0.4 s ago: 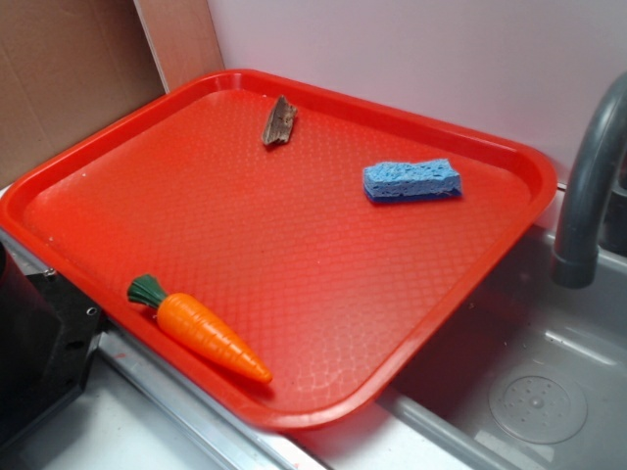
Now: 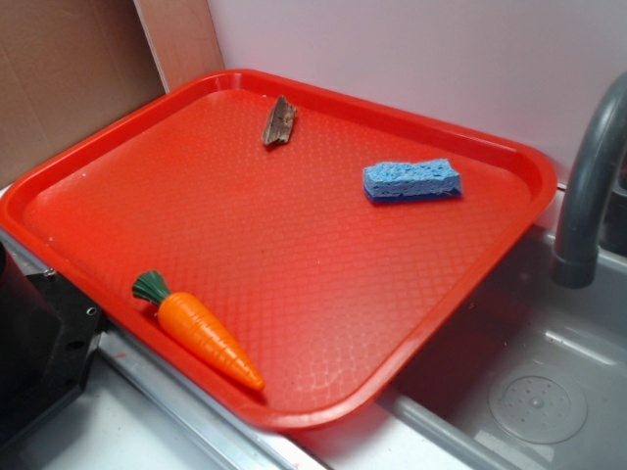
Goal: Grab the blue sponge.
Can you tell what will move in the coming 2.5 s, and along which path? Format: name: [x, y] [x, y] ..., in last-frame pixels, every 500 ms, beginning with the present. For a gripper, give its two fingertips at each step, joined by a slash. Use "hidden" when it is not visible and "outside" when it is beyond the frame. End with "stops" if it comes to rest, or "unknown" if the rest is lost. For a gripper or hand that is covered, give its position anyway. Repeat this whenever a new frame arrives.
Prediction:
blue sponge: [411, 181] [411, 181] [411, 181] [411, 181] [381, 145] [350, 109]
robot's right gripper: outside [196, 63]/[251, 90] [348, 100]/[389, 134] [387, 149]/[408, 196] [401, 181]/[418, 211] [321, 98]/[337, 120]

